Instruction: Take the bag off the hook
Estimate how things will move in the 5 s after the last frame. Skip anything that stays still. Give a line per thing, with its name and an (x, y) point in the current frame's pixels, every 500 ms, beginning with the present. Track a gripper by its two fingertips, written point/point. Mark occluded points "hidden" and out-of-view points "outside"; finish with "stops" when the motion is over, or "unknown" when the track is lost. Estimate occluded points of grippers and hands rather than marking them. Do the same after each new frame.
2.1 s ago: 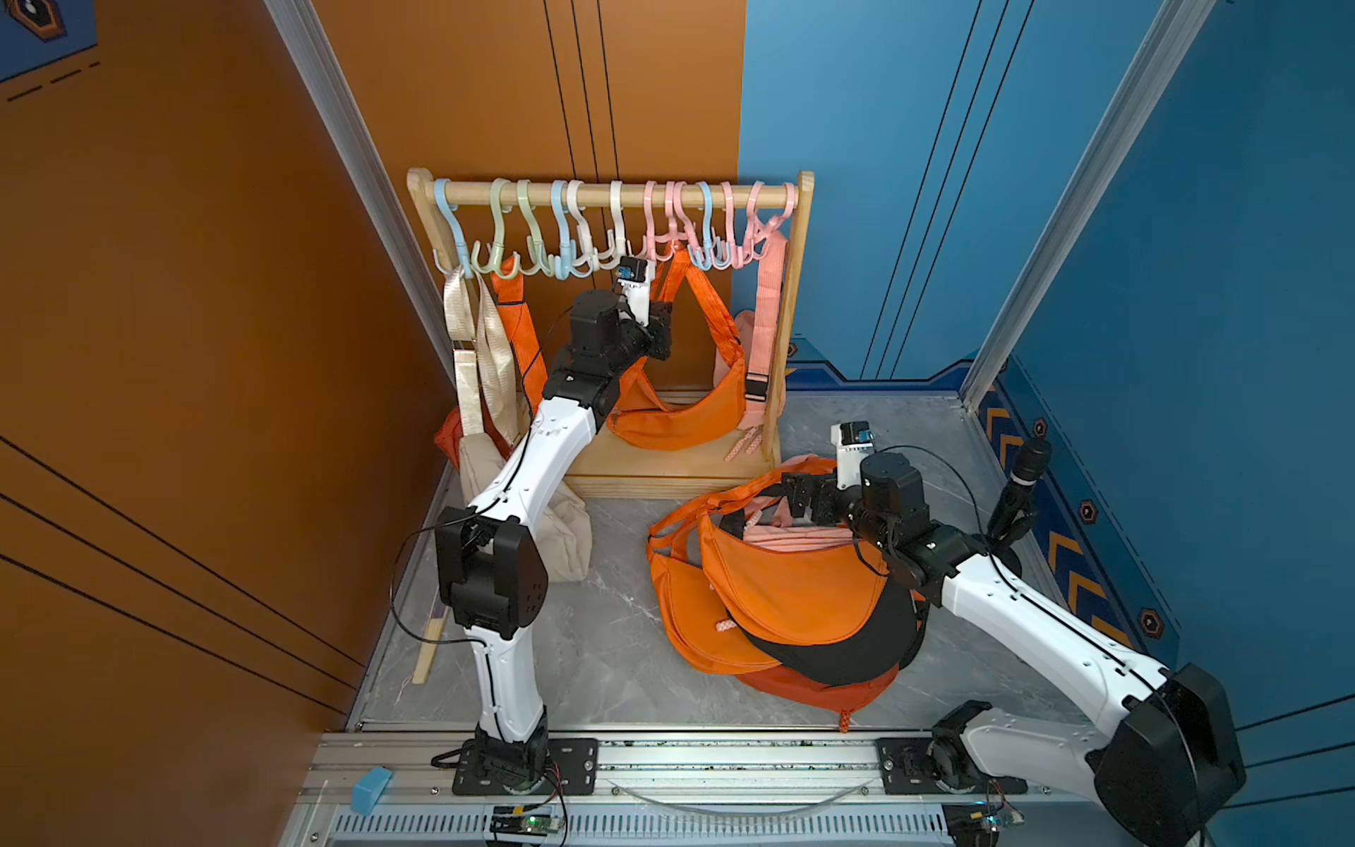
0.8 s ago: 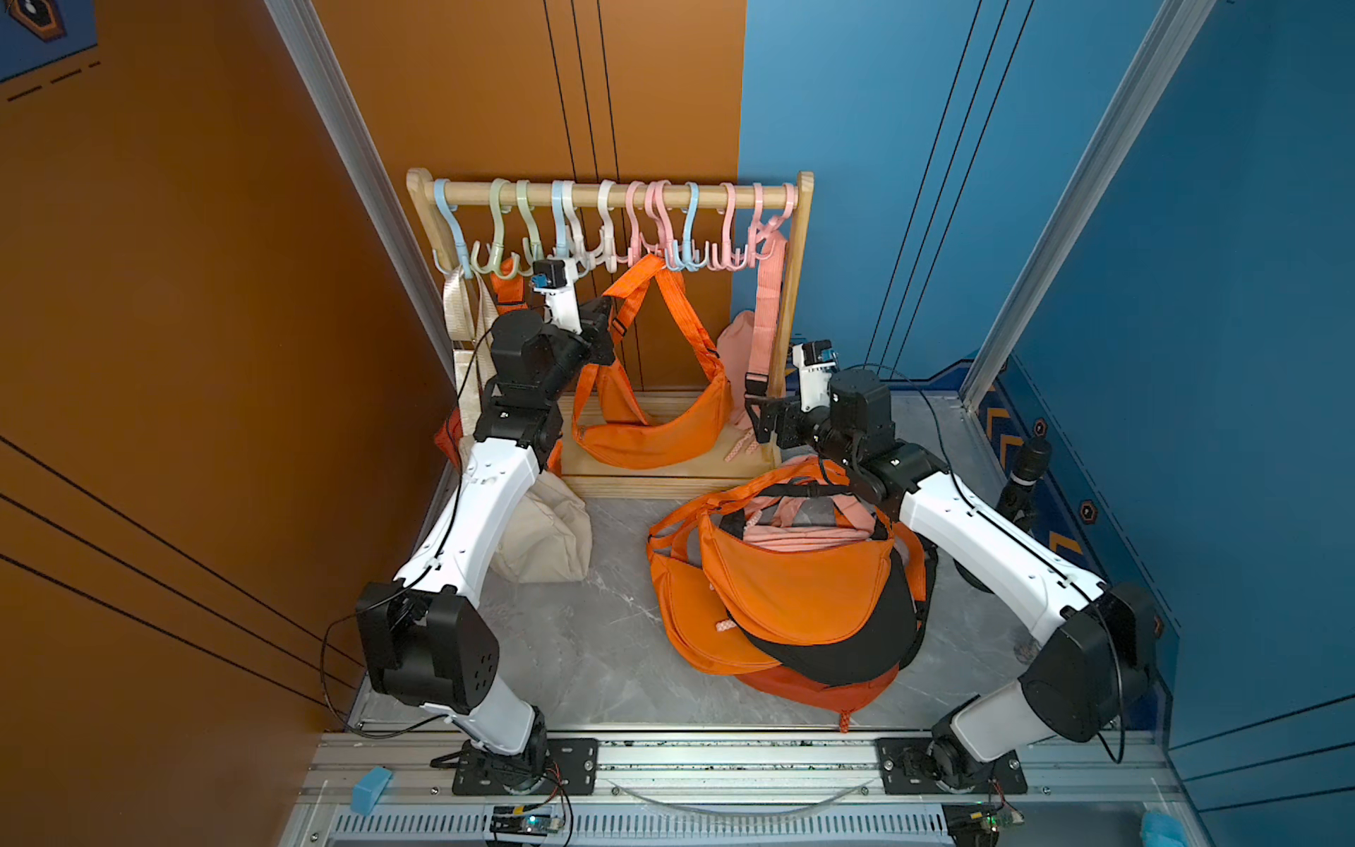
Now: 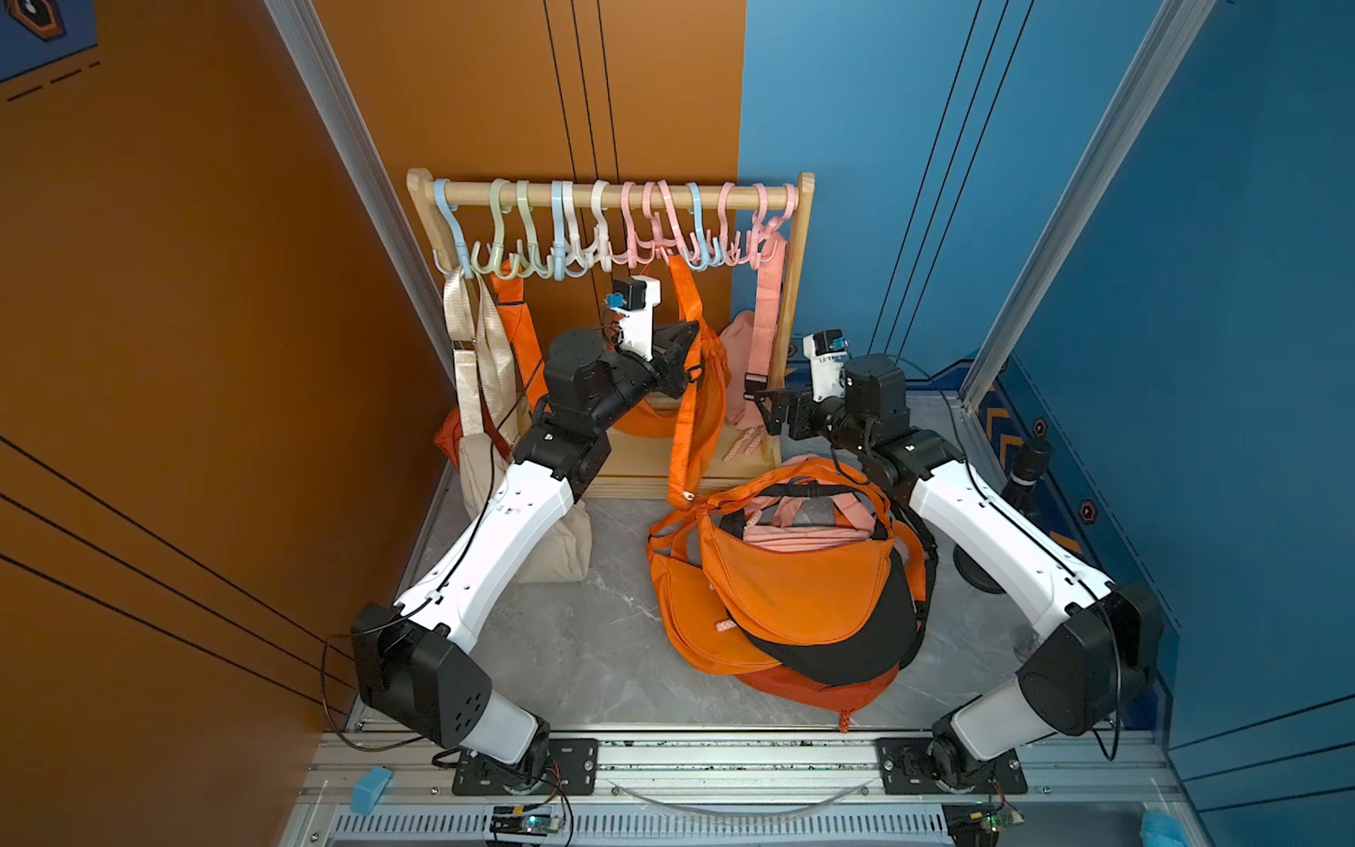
large orange sling bag: (697, 385) (716, 408) (734, 407) (742, 405) (731, 411) (718, 404) stops
left gripper: (692, 324)/(701, 328) (754, 315)/(763, 318) (779, 295)/(787, 297) (785, 313)/(798, 315) (769, 368)/(792, 373) (720, 392)/(748, 398) (669, 432)/(701, 434) (652, 408)/(682, 409) (635, 383)/(663, 383) (662, 345)/(687, 345) (686, 326)/(707, 326)
right gripper: (758, 415)/(760, 394) (816, 426)/(813, 403) (823, 435)/(819, 412) (819, 440)/(814, 416) (811, 430)/(807, 407) (781, 398)/(775, 377) (739, 369)/(735, 347) (744, 357)/(740, 336) (749, 345)/(745, 324) stops

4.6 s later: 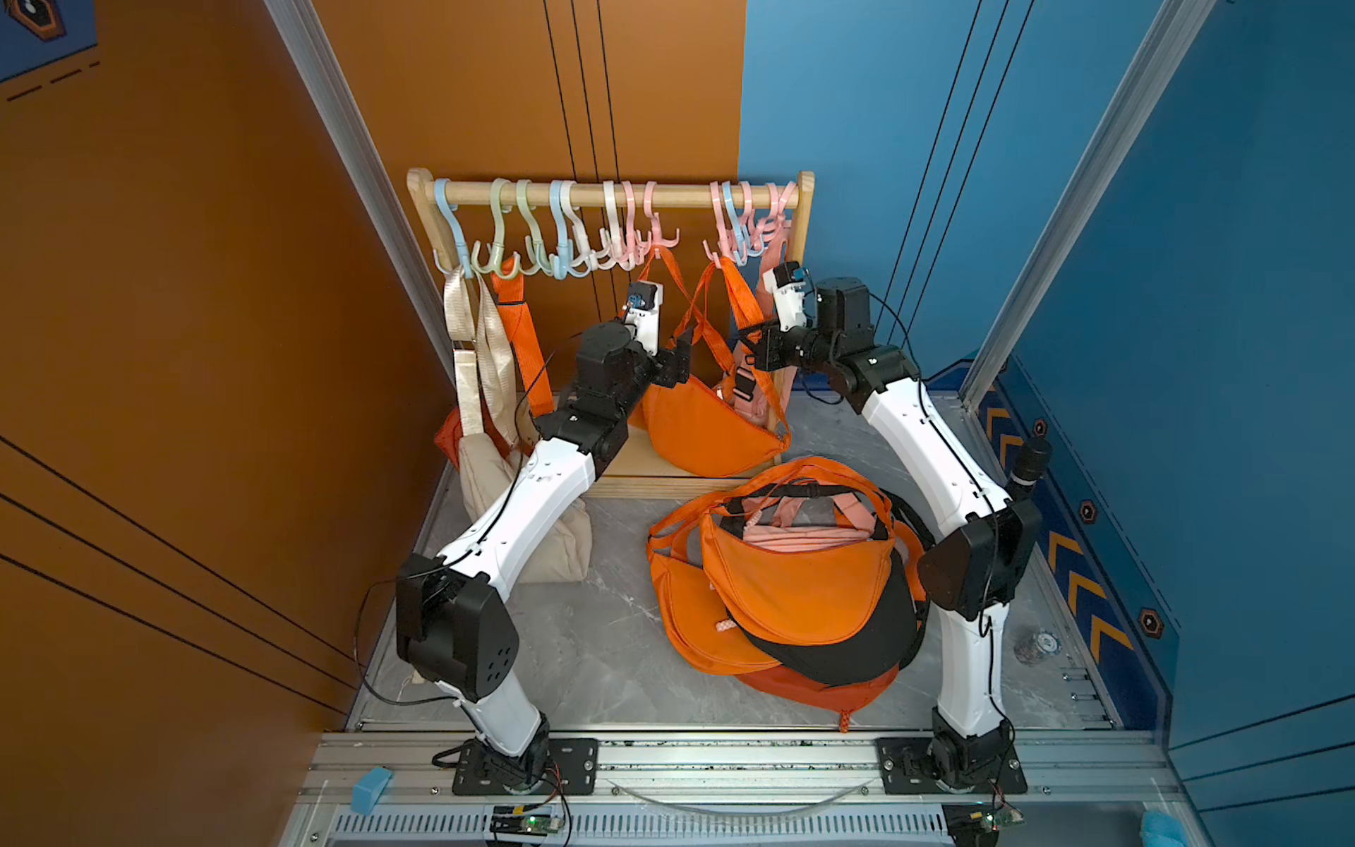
large orange sling bag: (714, 402) (716, 400) (717, 401) (714, 400) (697, 388) (686, 379) (679, 372) (675, 367) (684, 368) (685, 375) (728, 427)
left gripper: (667, 337)/(692, 337) (687, 325)/(707, 325) (690, 320)/(703, 320) (692, 309)/(700, 309) (689, 279)/(698, 279) (685, 262)/(693, 262) (680, 253)/(688, 253) (677, 245)/(685, 245) (684, 244)/(692, 244) (671, 262)/(679, 262) (686, 323)/(694, 326)
right gripper: (741, 341)/(739, 330) (744, 338)/(742, 330) (748, 335)/(746, 328) (751, 330)/(749, 324) (747, 320)/(745, 313) (739, 316)/(737, 310) (728, 317)/(728, 311) (721, 317)/(721, 310) (726, 311)/(726, 305) (746, 305)/(744, 298) (808, 328)/(809, 321)

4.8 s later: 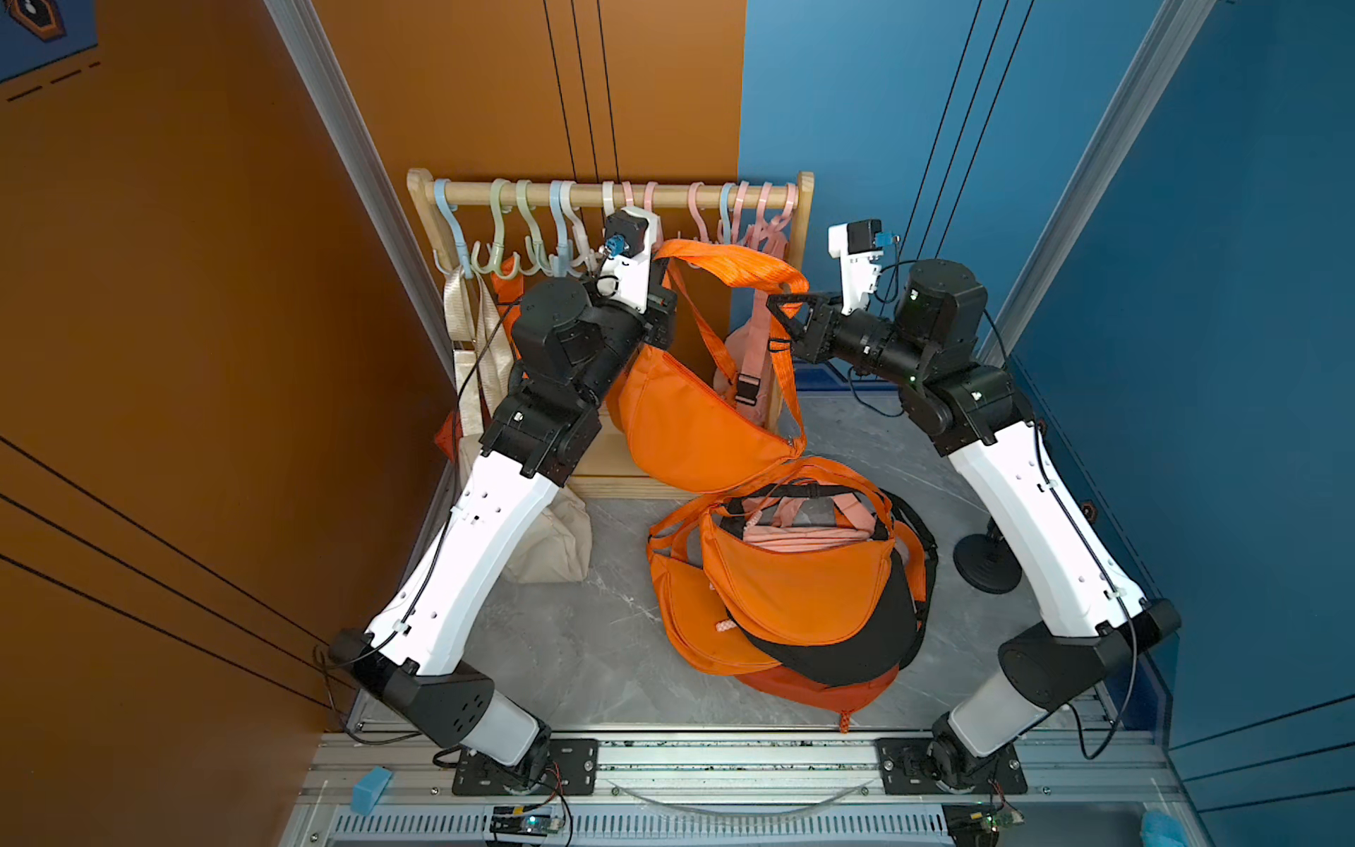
large orange sling bag: (701, 396) (768, 472) (834, 542) (843, 578) (826, 584) (820, 582) stops
left gripper: (661, 286)/(669, 288) (724, 379)/(733, 383) (788, 466)/(796, 472) (796, 504)/(805, 510) (779, 500)/(788, 506) (763, 491)/(771, 497) (746, 484)/(758, 489) (713, 473)/(738, 478) (659, 442)/(685, 444) (631, 384)/(656, 384) (638, 335)/(661, 335)
right gripper: (769, 303)/(769, 296) (866, 365)/(870, 359) (965, 434)/(972, 428) (942, 462)/(948, 455) (889, 470)/(893, 464) (868, 465)/(871, 458) (847, 459)/(852, 449) (835, 448)/(846, 433) (828, 446)/(835, 430) (793, 463)/(793, 443) (770, 473)/(770, 452)

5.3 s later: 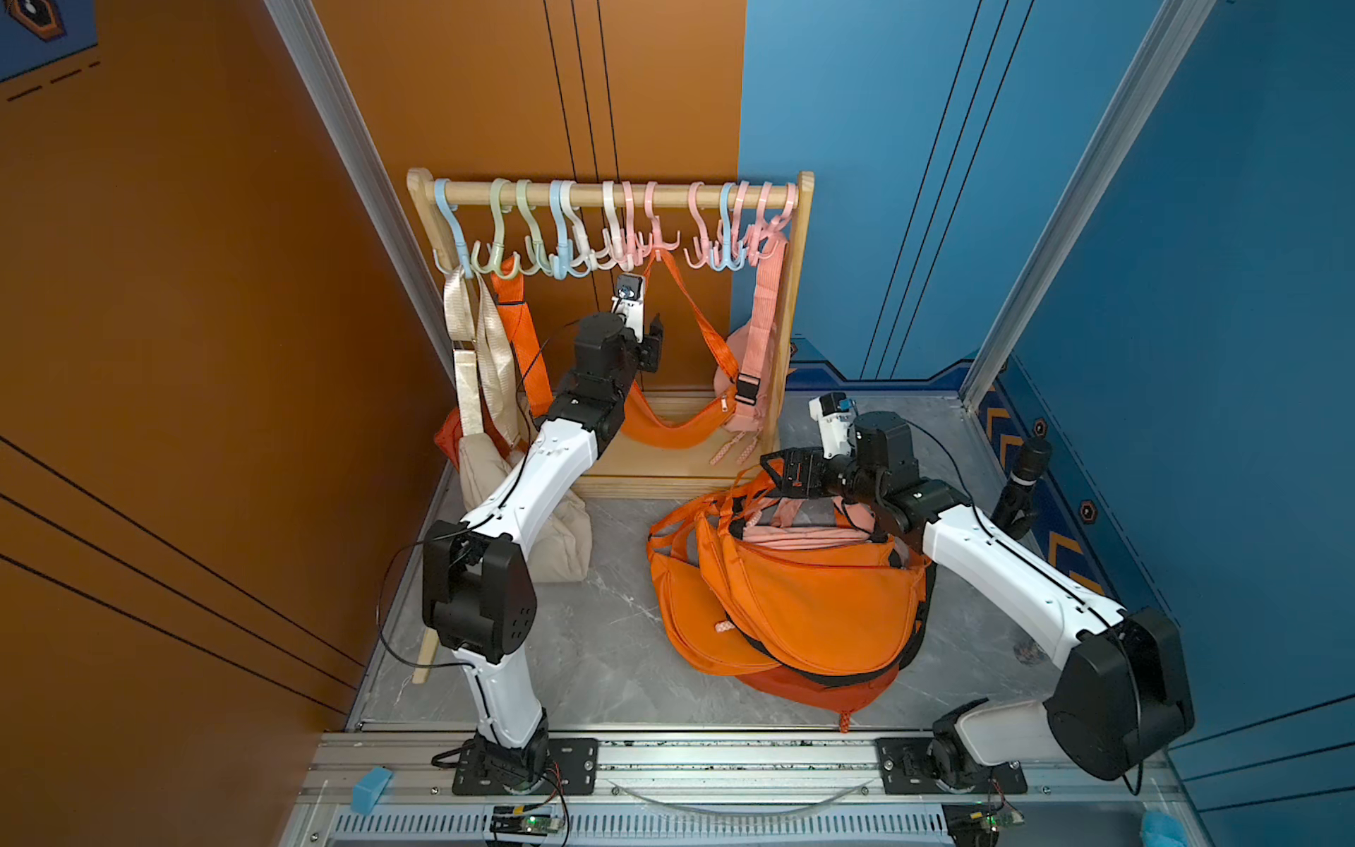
small orange sling bag: (673, 379) (680, 373) (673, 375) (658, 383) (656, 383) (654, 379) (655, 361) (656, 345) (661, 351) (703, 374) (768, 434)
left gripper: (639, 318)/(661, 318) (650, 309)/(667, 309) (650, 316)/(658, 316) (635, 322)/(644, 322) (620, 332)/(629, 332) (615, 339)/(623, 339) (614, 321)/(622, 321) (614, 292)/(622, 292) (606, 286)/(615, 286) (633, 313)/(642, 314) (677, 371)/(686, 374)
right gripper: (762, 474)/(762, 453) (756, 476)/(756, 457) (747, 457)/(743, 438) (724, 394)/(716, 371) (690, 362)/(680, 337) (690, 354)/(683, 341) (686, 341)/(682, 333) (680, 326)/(675, 320) (701, 306)/(697, 299) (753, 323)/(751, 314) (839, 373)/(843, 365)

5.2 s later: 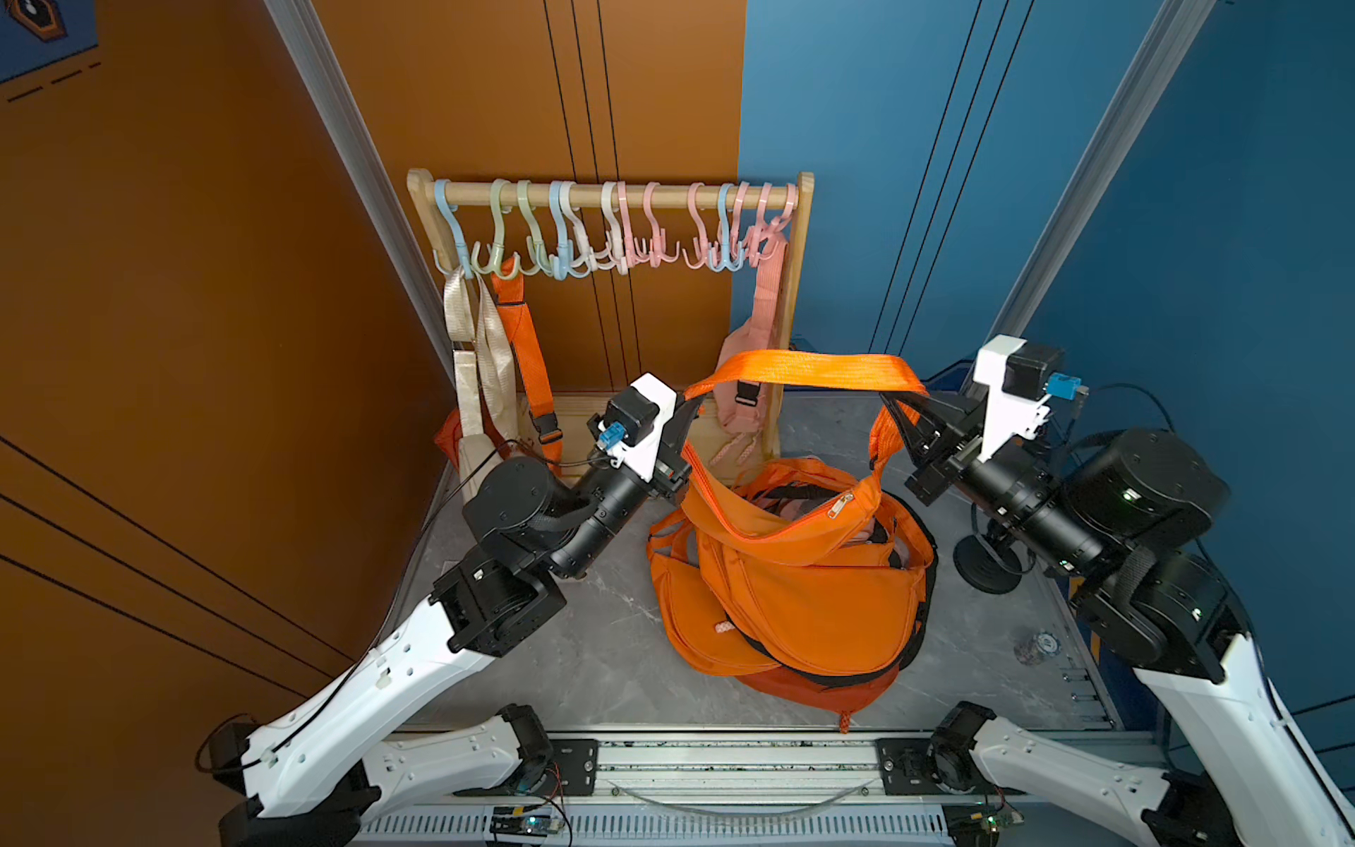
small orange sling bag: (794, 474) (855, 551) (841, 567) (831, 563) (822, 558) (813, 553) stops
left gripper: (692, 398)/(701, 402) (747, 508)/(756, 515) (739, 506)/(747, 512) (740, 500)/(748, 505) (740, 493)/(749, 498) (741, 487)/(749, 491) (720, 469)/(745, 474) (714, 416)/(740, 418) (734, 360)/(757, 362) (749, 345)/(767, 347) (749, 333)/(759, 335)
right gripper: (883, 398)/(889, 392) (985, 493)/(993, 487) (942, 515)/(948, 508) (921, 511)/(927, 503) (900, 507)/(905, 498) (879, 504)/(883, 493) (865, 493)/(875, 472) (873, 480)/(879, 458) (865, 487)/(867, 465) (859, 492)/(858, 471) (852, 493)/(850, 472)

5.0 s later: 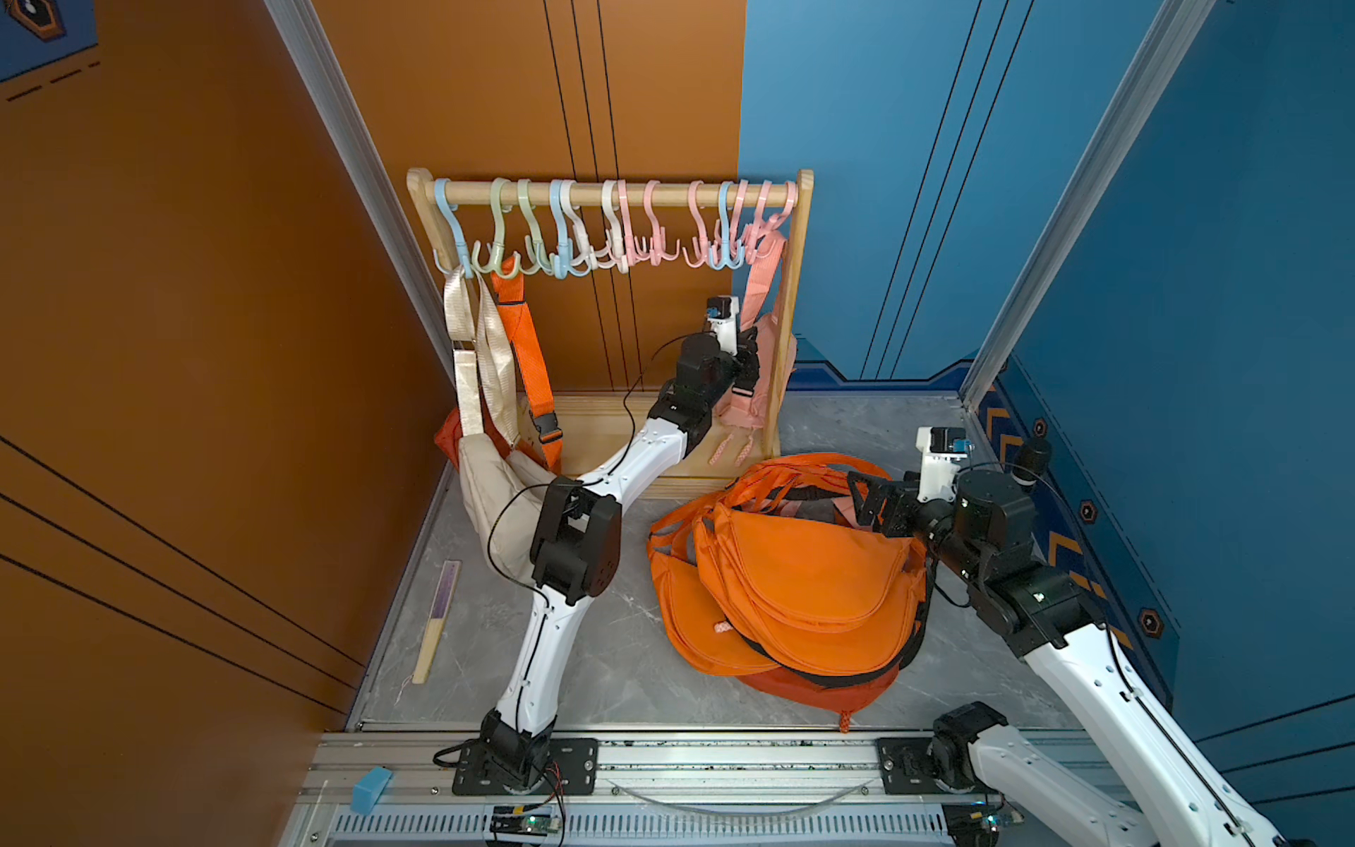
pink waist bag: (756, 354) (740, 363) (717, 377) (694, 385) (690, 388) (689, 384) (686, 381) (708, 371) (730, 361) (745, 361) (760, 379)
left gripper: (749, 332)/(758, 335) (723, 324)/(732, 326) (680, 318)/(689, 320) (651, 316)/(659, 318) (642, 319)/(651, 321) (637, 320)/(646, 322) (633, 320)/(641, 322) (666, 314)/(674, 316) (697, 305)/(705, 307) (703, 295)/(712, 298) (684, 292)/(692, 296)
right gripper: (851, 493)/(849, 472) (836, 491)/(832, 469) (804, 474)/(800, 452) (764, 421)/(758, 400) (734, 383)/(728, 363) (731, 356)/(727, 342) (735, 335)/(733, 326) (746, 327)/(743, 319) (764, 319)/(762, 310) (798, 318)/(797, 309) (845, 332)/(847, 324)

